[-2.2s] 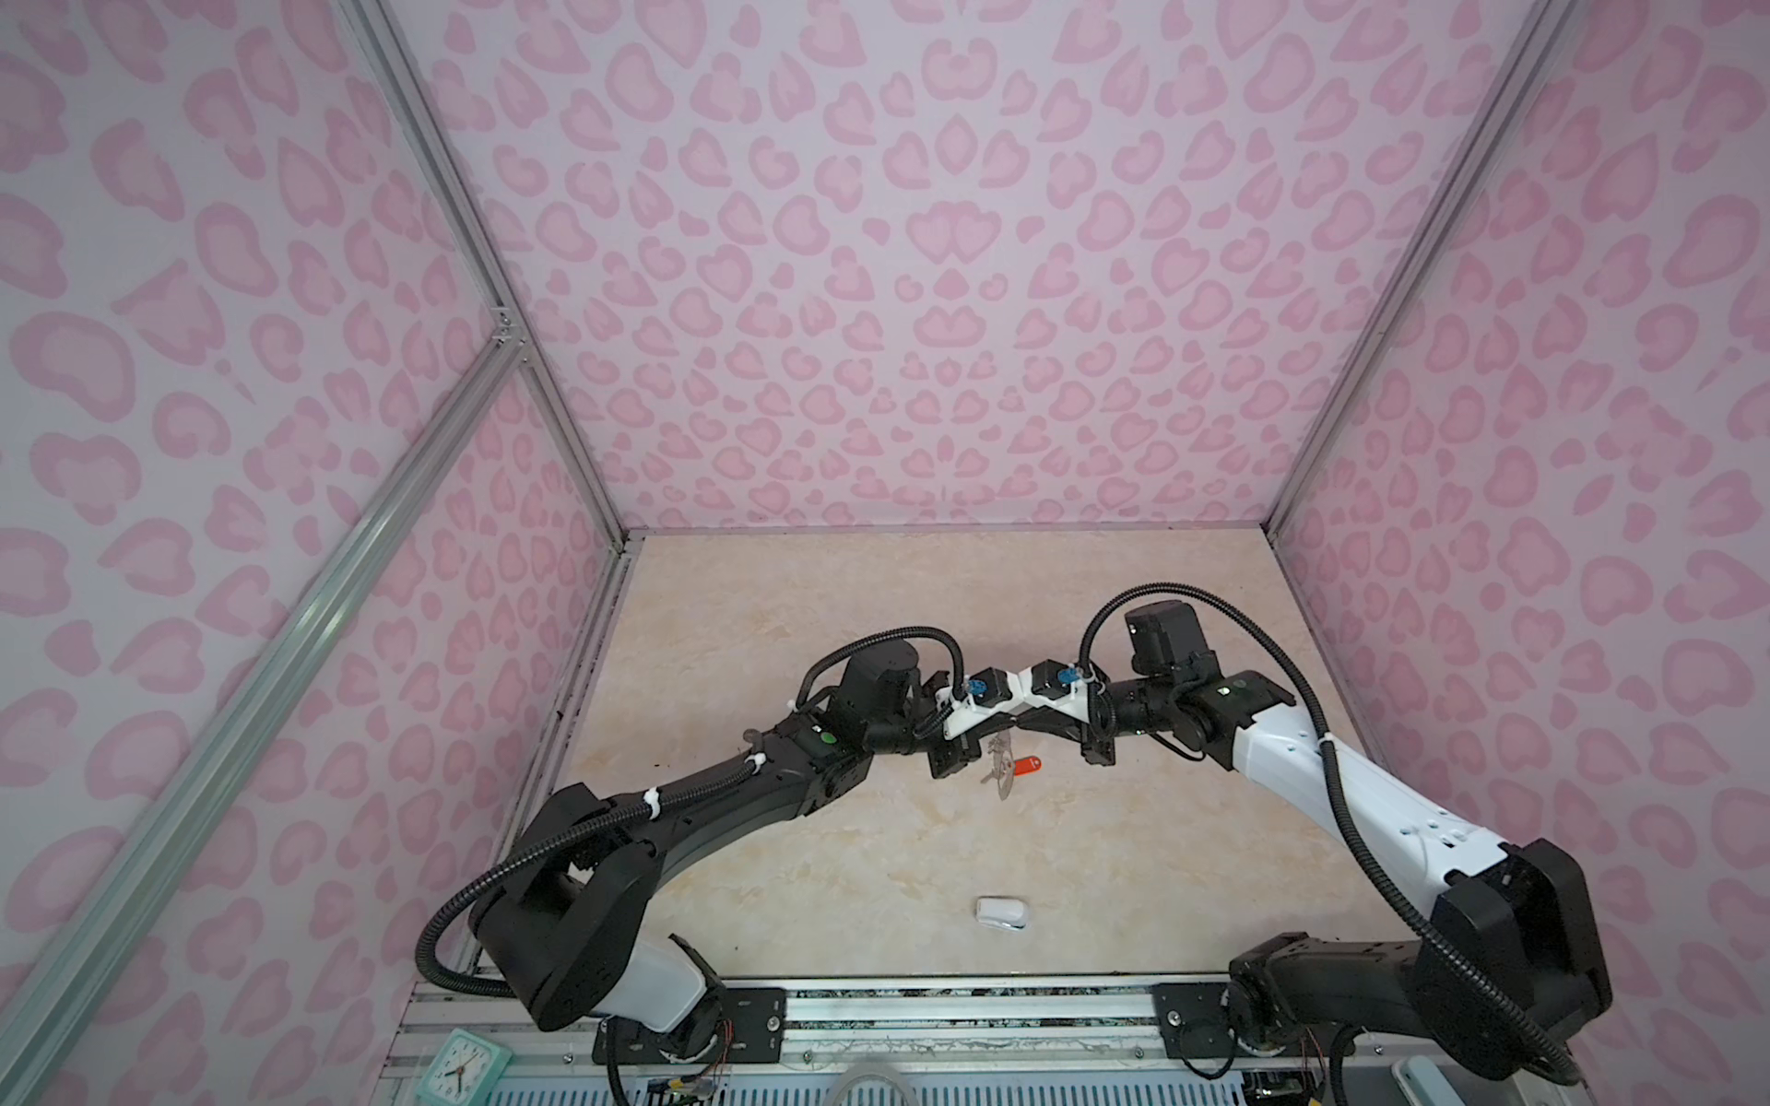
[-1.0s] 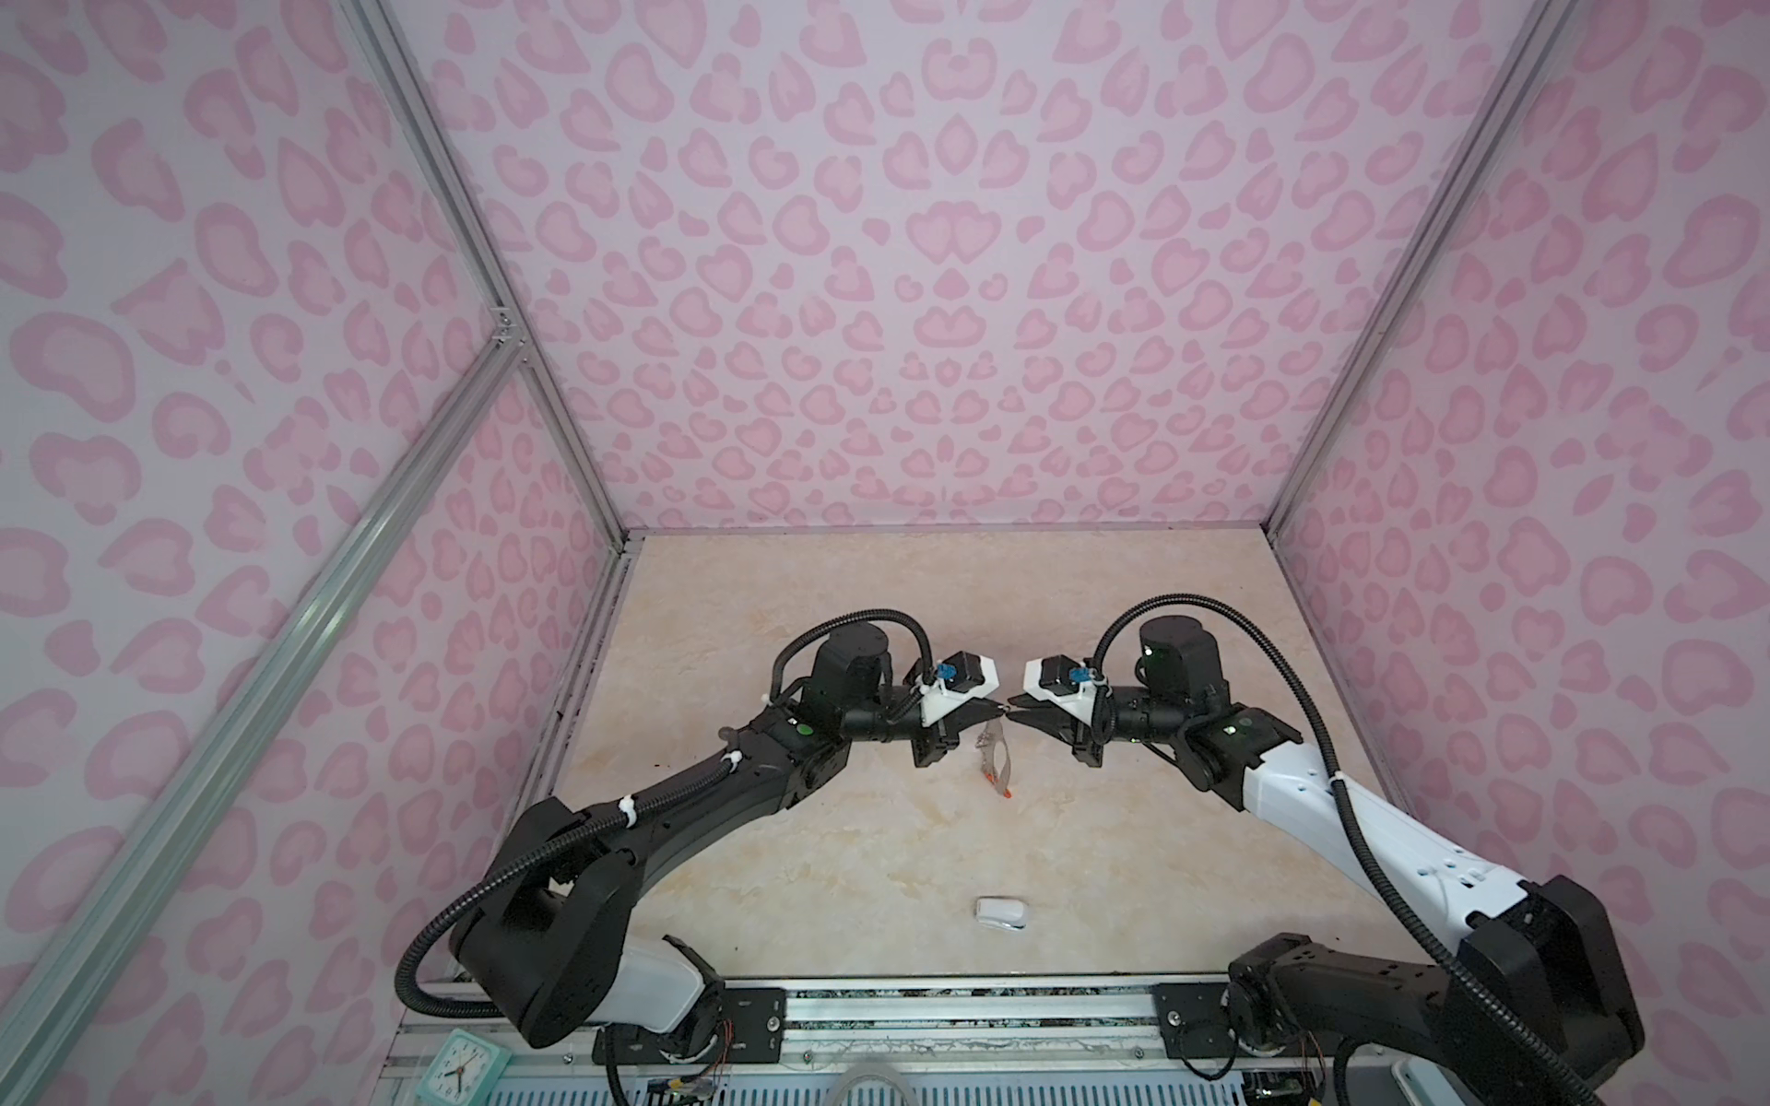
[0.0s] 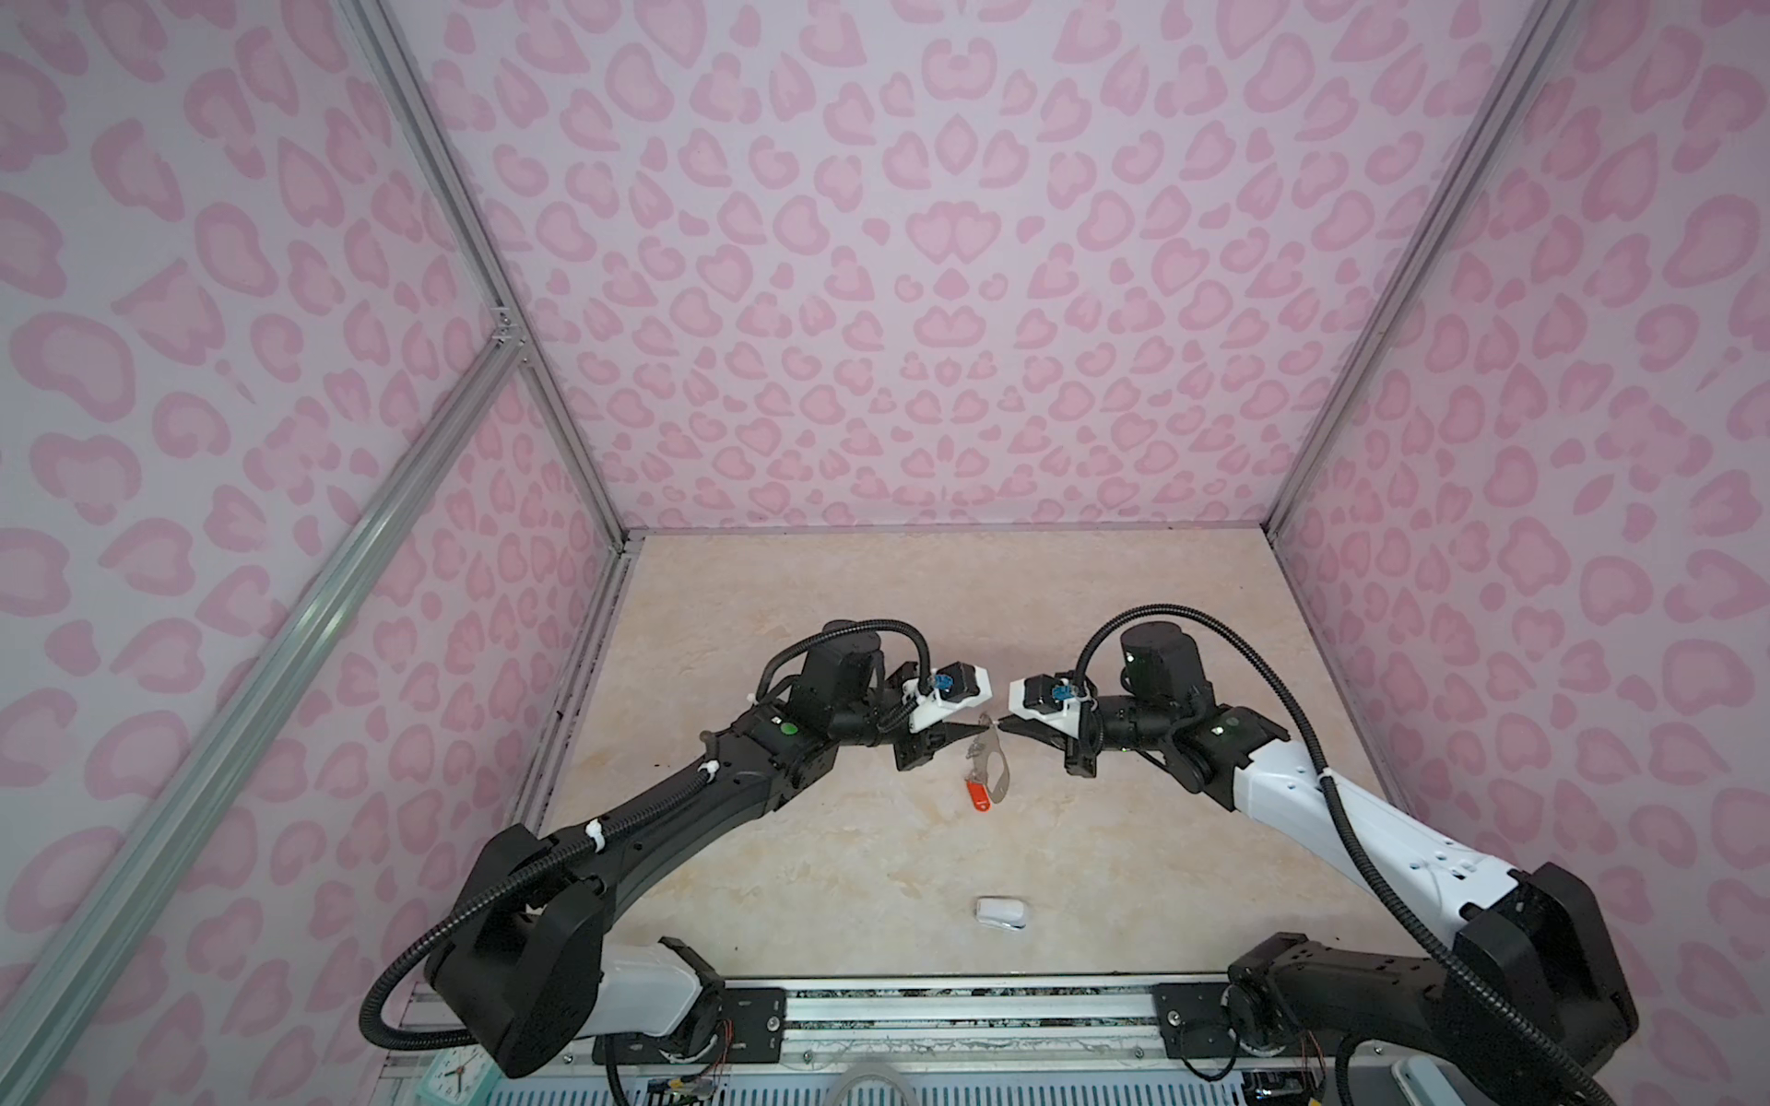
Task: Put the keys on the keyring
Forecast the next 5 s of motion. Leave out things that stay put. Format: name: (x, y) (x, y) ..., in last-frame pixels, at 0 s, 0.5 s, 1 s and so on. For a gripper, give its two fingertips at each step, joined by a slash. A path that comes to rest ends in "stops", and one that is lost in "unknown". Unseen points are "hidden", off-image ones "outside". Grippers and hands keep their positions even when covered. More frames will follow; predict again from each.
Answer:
metal keyring: (987, 763) (990, 758) (995, 755) (1002, 755) (1000, 748) (1001, 757) (1014, 768) (1015, 769) (1021, 764) (1027, 760) (1015, 749)
key with red tag: (976, 794) (973, 791) (973, 788) (982, 781) (985, 778) (982, 774) (1013, 787) (1015, 788) (1011, 787) (1006, 786) (990, 766)
robot's left gripper: (980, 701)/(986, 727) (982, 711)/(986, 730) (987, 719)/(988, 720) (999, 711)/(999, 712) (1004, 713)/(1004, 714) (1001, 700)/(1006, 727) (1011, 704)/(1014, 726) (1024, 727)/(1024, 732) (1020, 712)/(1020, 713) stops
robot's right gripper: (1001, 724)/(1001, 724) (997, 721)/(997, 720) (1004, 725)/(1005, 713) (1011, 727)/(1014, 714) (1008, 712)/(1010, 701) (1010, 711)/(1010, 710) (1022, 726)/(1022, 725) (1025, 731)/(1026, 731) (1042, 739)/(1046, 726) (1034, 711)/(1037, 701) (1033, 713)/(1036, 703)

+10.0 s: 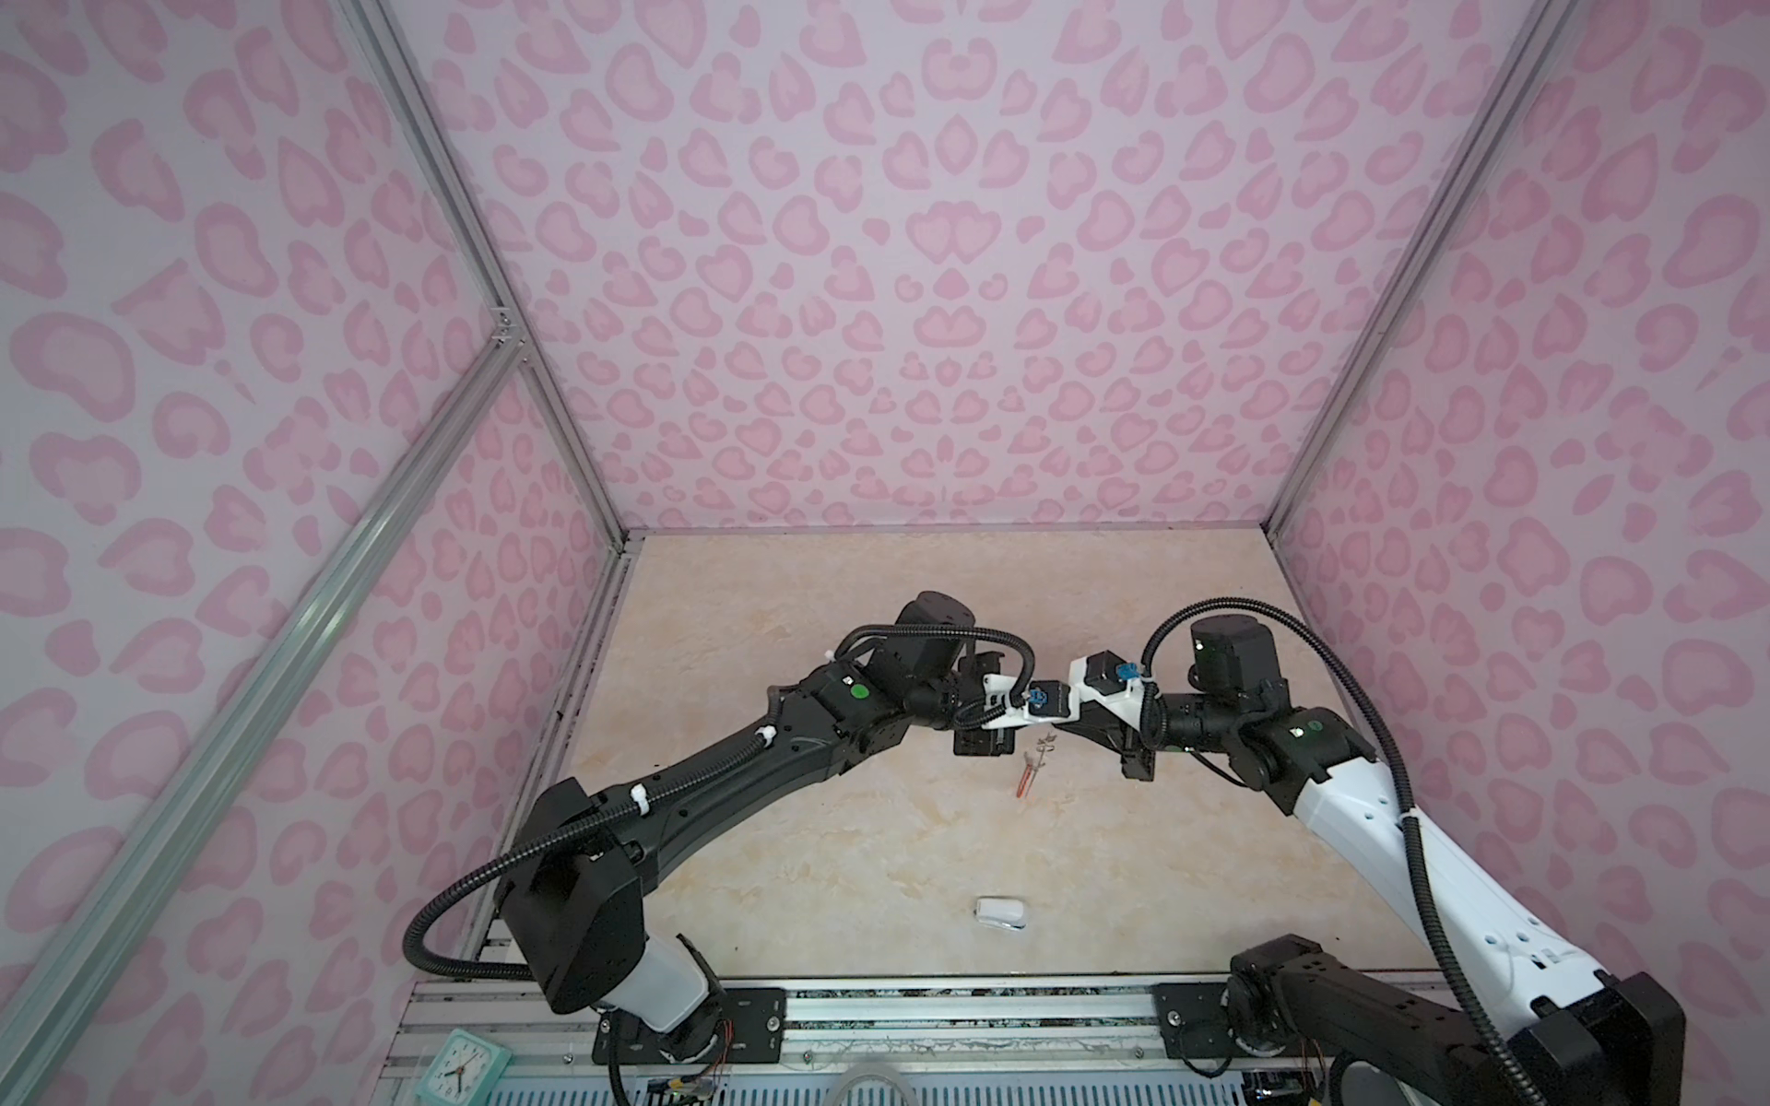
key with red tag: (1026, 777) (1023, 763) (990, 777) (982, 796) (1041, 765) (1017, 759) stops
robot's left gripper: (1050, 714)/(1050, 715) (1048, 702)/(1048, 702) (1060, 690)/(1060, 691) (1063, 693)/(1063, 693) (1043, 723)/(1043, 724) (1042, 714)/(1042, 714) (1048, 691)/(1048, 691) (1051, 685)/(1052, 686) (1054, 690)/(1054, 691) (1056, 693)/(1056, 694) (959, 629)/(979, 656)
robot's right gripper: (1053, 721)/(1054, 721) (1068, 720)/(1072, 708) (1058, 707)/(1060, 700) (1057, 706)/(1059, 702) (1055, 739)/(1057, 731) (1055, 744)/(1056, 734) (1071, 700)/(1074, 690) (1069, 693)/(1072, 683) (1060, 701)/(1061, 691) (1057, 697)/(1057, 697) (1054, 704)/(1054, 703)

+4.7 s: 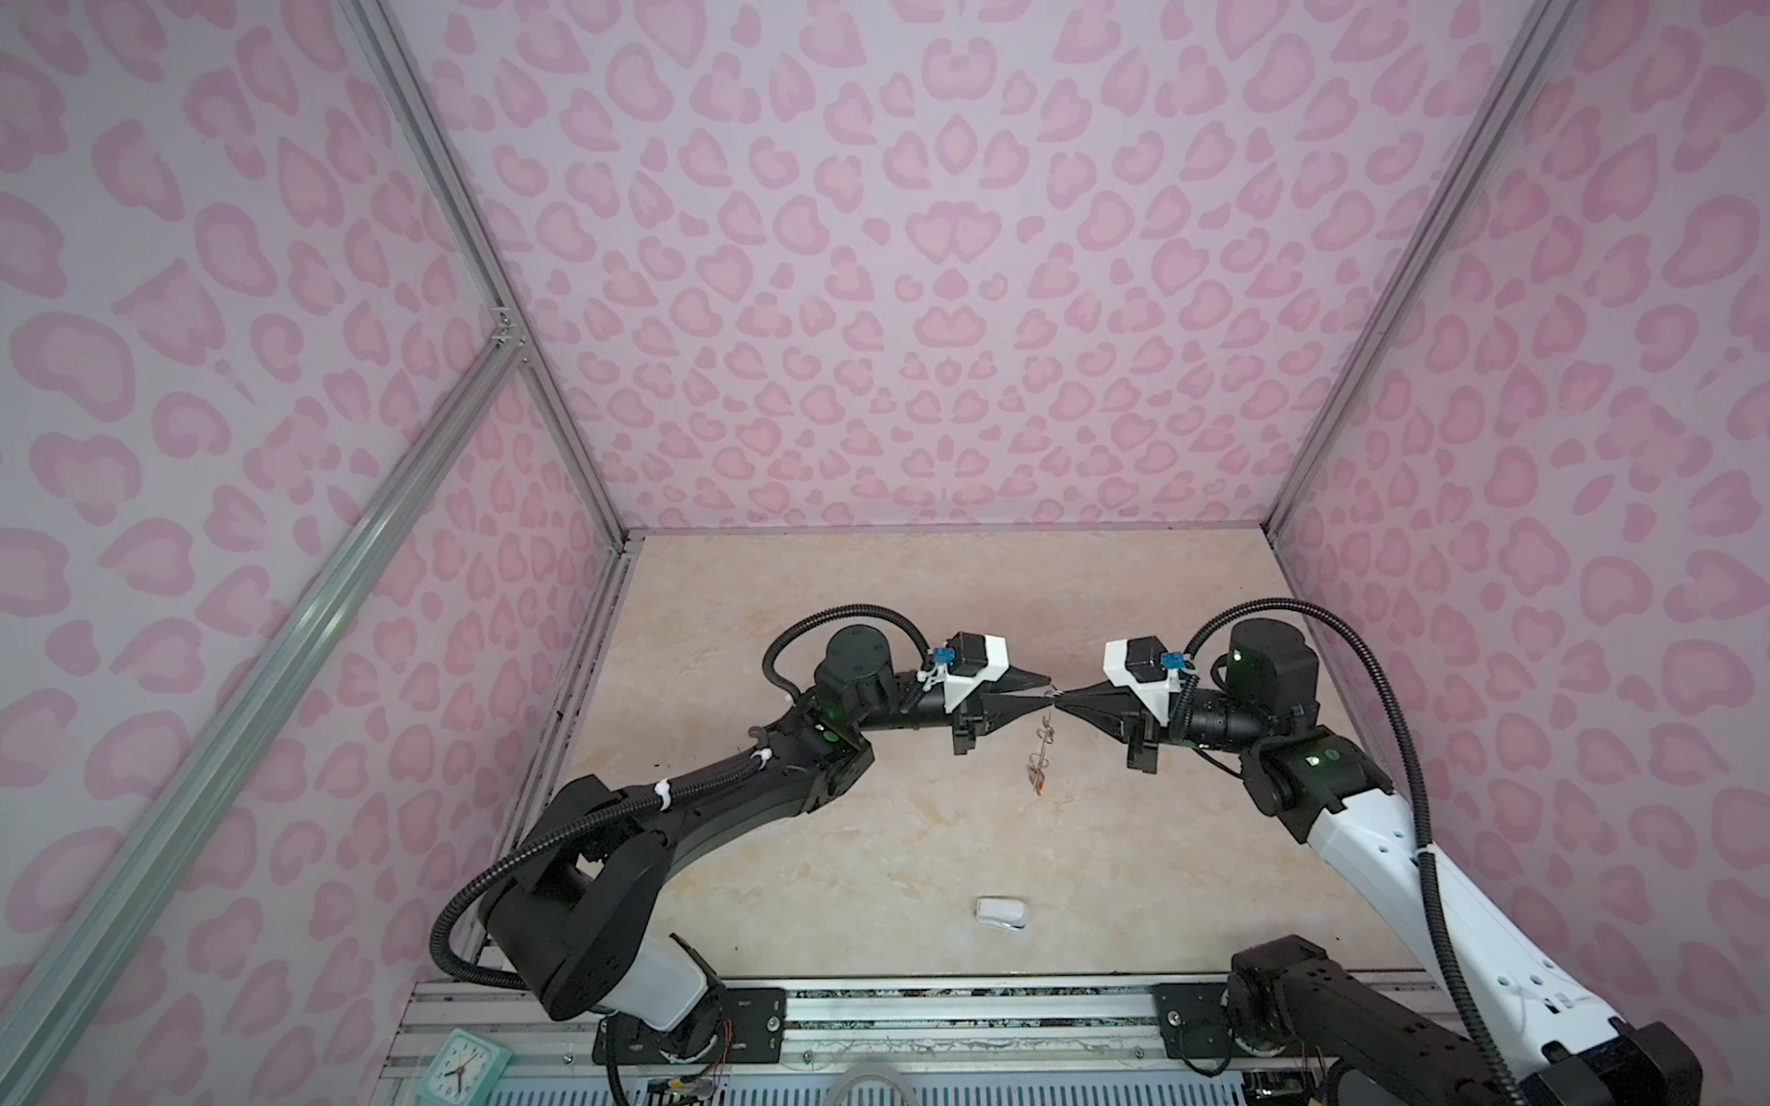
metal keyring: (1045, 733) (1027, 738) (1002, 757) (990, 762) (986, 770) stops
key with red tag: (1037, 777) (1018, 776) (1003, 792) (995, 796) stops
key with blue tag: hidden hidden (747, 771) (747, 771) hidden hidden (794, 763) stops
robot's left gripper: (1047, 680)/(1050, 697) (886, 624)/(914, 633) (740, 739)/(776, 725) (727, 769)/(764, 750) (740, 771)/(782, 748) (782, 743)/(821, 724) (780, 729)/(812, 733) (786, 732)/(802, 745) stops
robot's right gripper: (1056, 699)/(1056, 699) (1039, 716)/(1039, 716) (1009, 737)/(1009, 737) (999, 741)/(999, 741) (997, 747)/(997, 746) stops

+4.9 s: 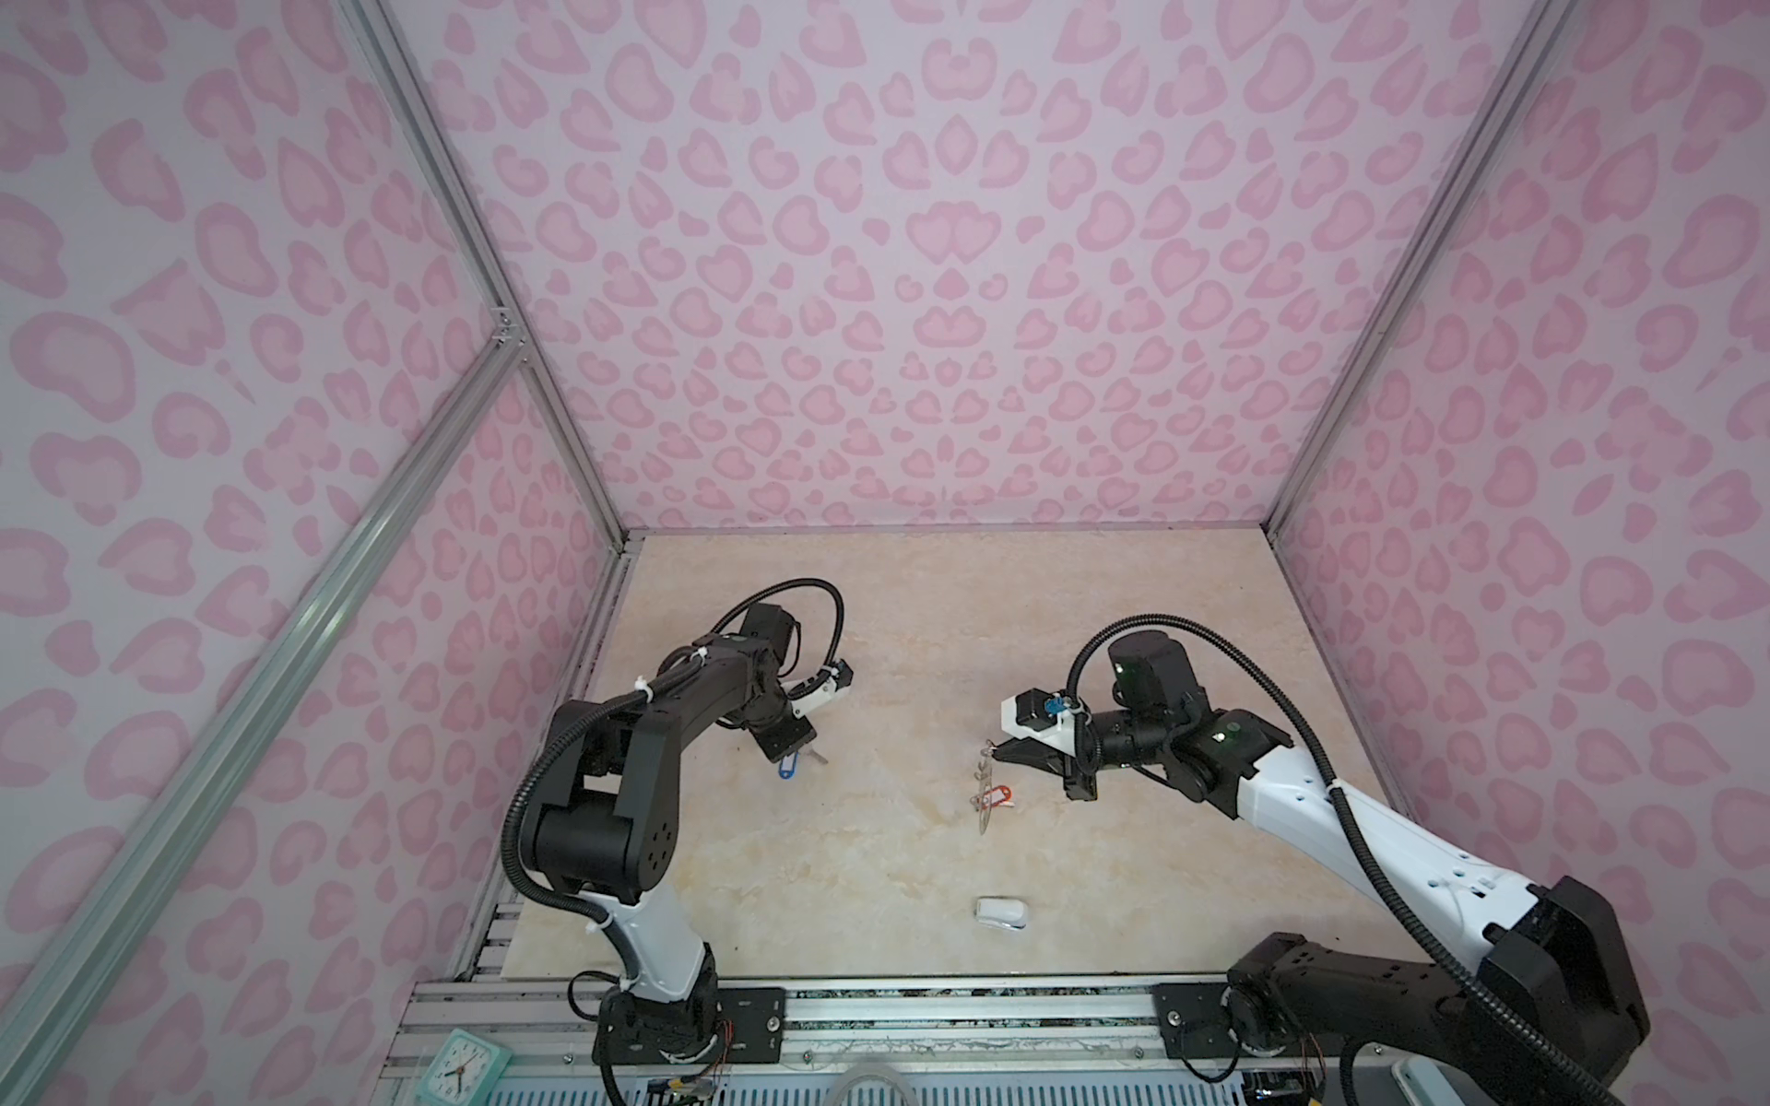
metal keyring: (982, 774) (985, 777) (991, 754) (984, 749) (982, 749) (982, 747) (986, 747) (994, 747) (996, 738) (987, 741) (979, 747)
key with blue tag: (794, 763) hidden (899, 726) (969, 732) (973, 728) (977, 724) (982, 724) (986, 729) (993, 719) (985, 719) (982, 730)
robot's left gripper: (794, 742)/(794, 743) (825, 719)/(826, 719) (918, 703)/(919, 704) (965, 717)/(965, 718) (976, 713)/(976, 714) (978, 709)/(979, 709) (981, 698)/(981, 699) (985, 710)/(985, 711) (972, 703)/(985, 729) (978, 696)/(987, 723) (989, 704)/(990, 709)
robot's right gripper: (994, 755)/(994, 755) (996, 752)/(996, 752) (1004, 729)/(1004, 728) (992, 715)/(992, 715) (992, 713)/(992, 713) (991, 714)/(992, 714) (998, 710)/(998, 710) (1006, 716)/(1006, 715) (1008, 702)/(1008, 702) (999, 708)/(999, 708) (994, 709)/(994, 709)

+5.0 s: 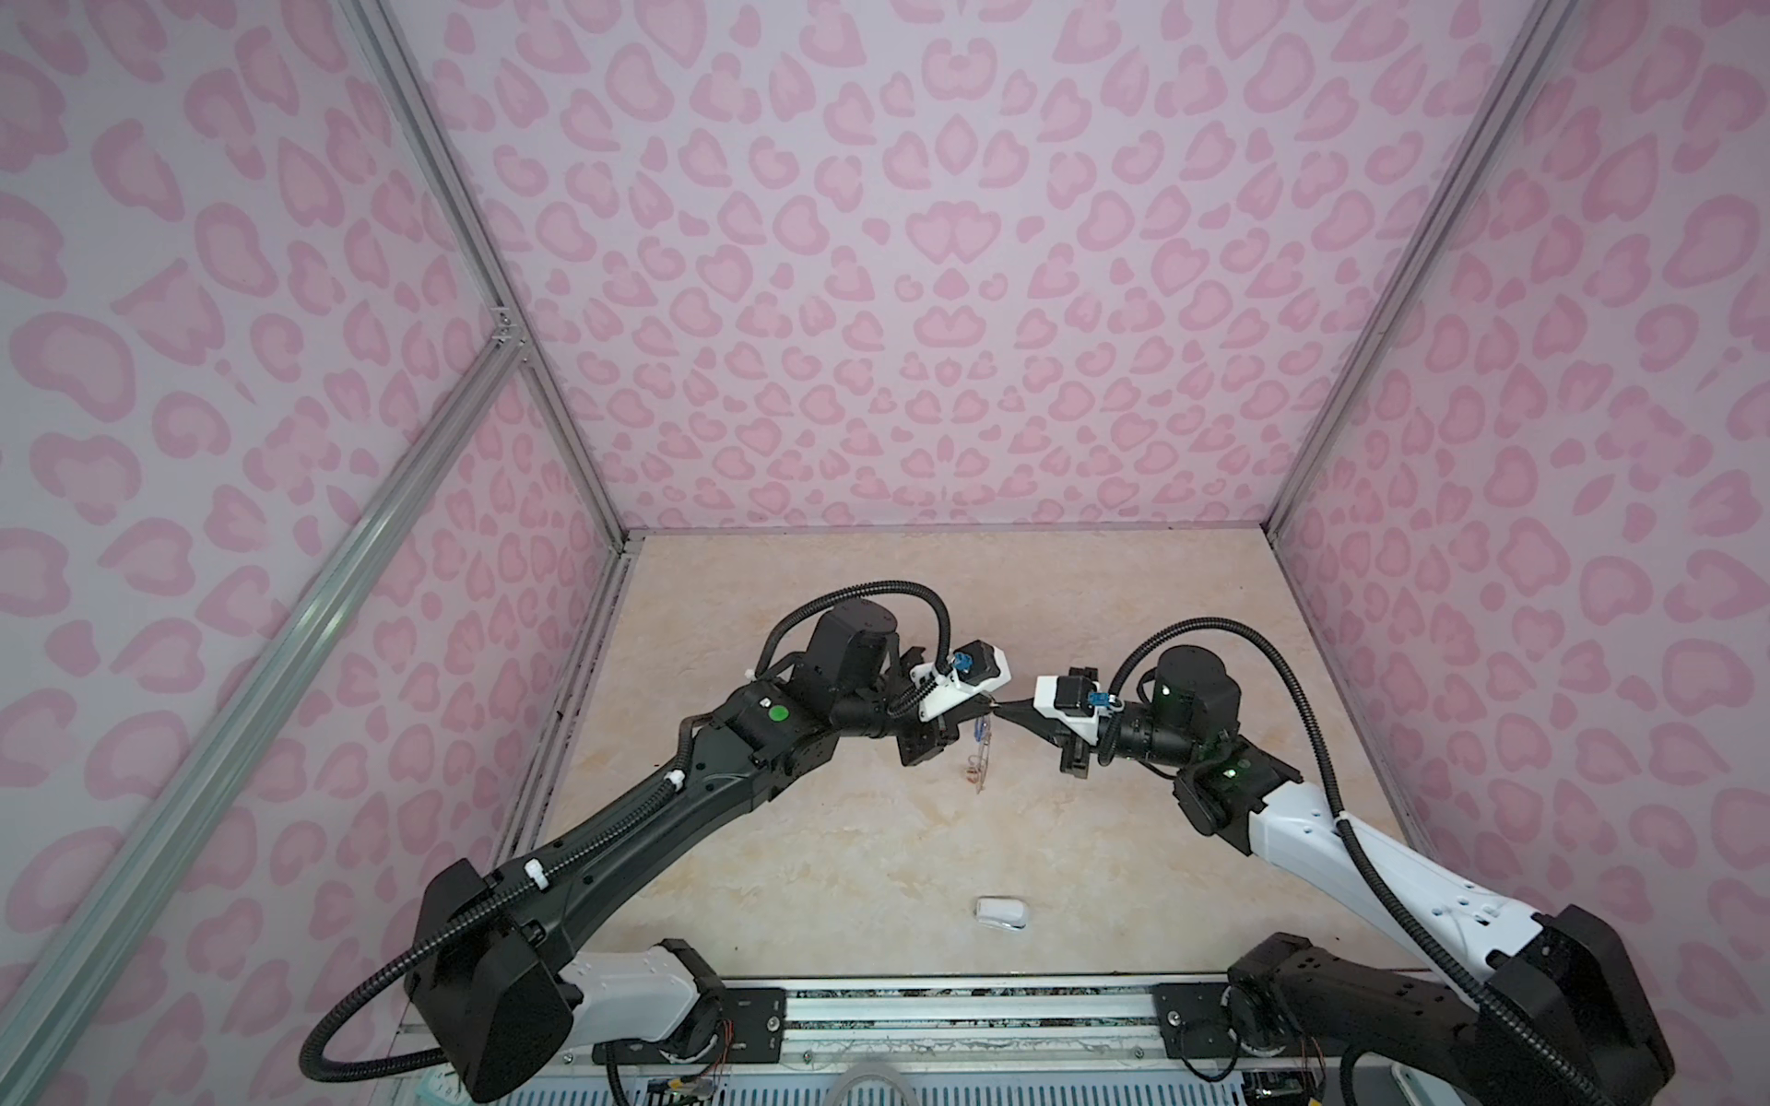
robot's right gripper: (994, 709)/(994, 709) (1002, 699)/(1007, 681) (998, 704)/(1001, 691) (997, 708)/(998, 702) (1001, 712)/(1001, 711) (1008, 704)/(1008, 704) (1008, 702)/(1008, 701) (1008, 698)/(1008, 697) (1014, 690)/(1014, 690) stops

